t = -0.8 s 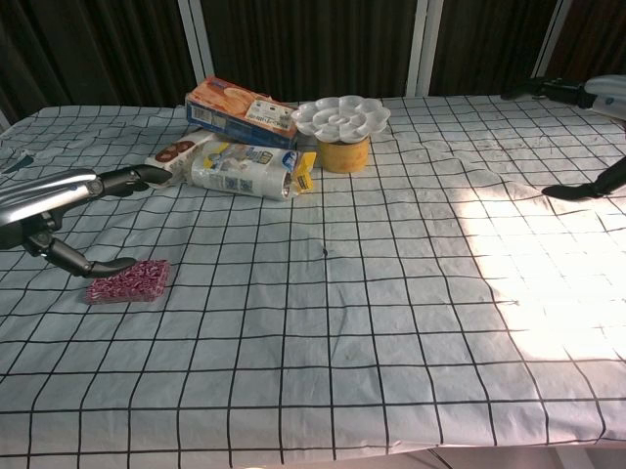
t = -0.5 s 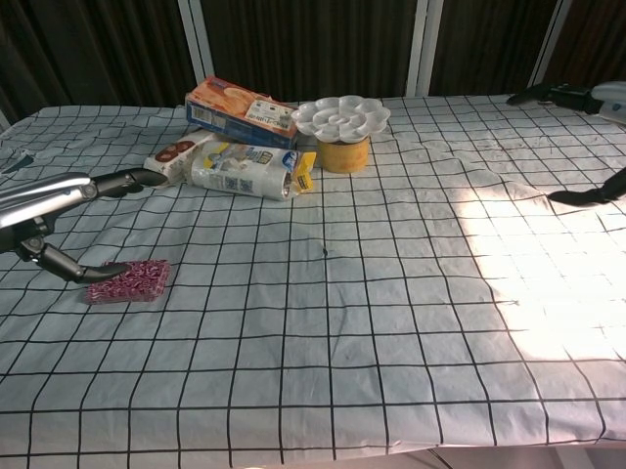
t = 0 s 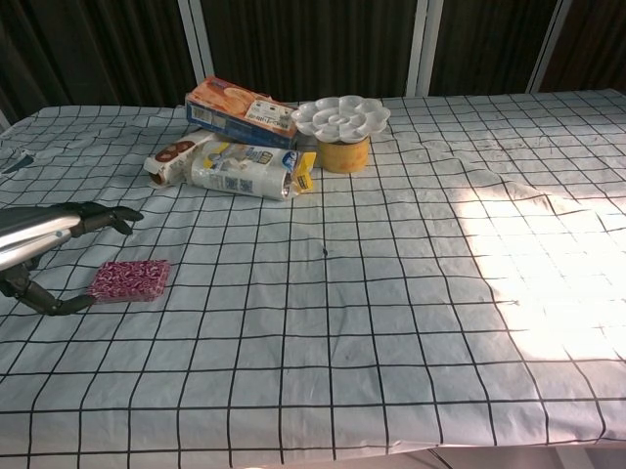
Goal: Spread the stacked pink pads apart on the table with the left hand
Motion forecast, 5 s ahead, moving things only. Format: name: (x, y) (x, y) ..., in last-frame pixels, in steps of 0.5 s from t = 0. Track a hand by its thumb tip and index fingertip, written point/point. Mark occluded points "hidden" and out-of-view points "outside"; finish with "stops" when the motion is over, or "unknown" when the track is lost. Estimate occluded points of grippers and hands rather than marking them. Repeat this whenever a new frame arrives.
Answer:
pink patterned pad: (129, 278) (129, 278) (129, 278) (129, 278) (128, 273) (91, 243) (59, 251) (59, 261) stops
left robot hand: (95, 298)/(143, 217) (100, 300)/(140, 239) (108, 301)/(142, 253) (114, 300)/(144, 259) (116, 296)/(142, 255) (80, 267)/(105, 223) (49, 272)/(74, 231) (67, 272)/(99, 206) (103, 288)/(143, 212) (122, 301)/(161, 233) (121, 303)/(156, 248)

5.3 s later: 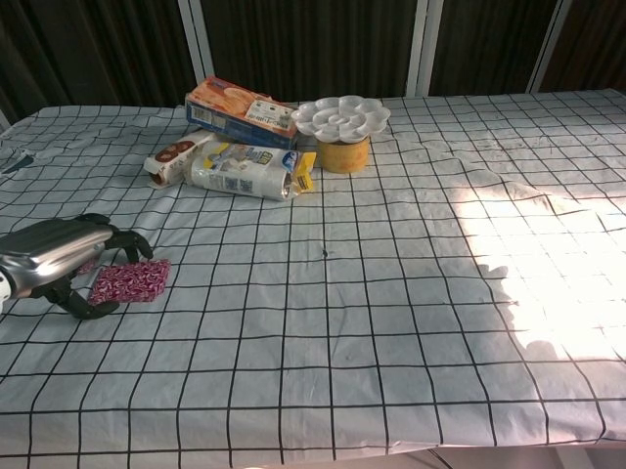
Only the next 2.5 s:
pink patterned pad: (130, 280) (125, 268) (74, 265) (4, 271) (33, 320) (33, 320)
left robot hand: (119, 304)/(152, 258) (118, 288)/(123, 267) outside outside (3, 343)/(45, 252) outside

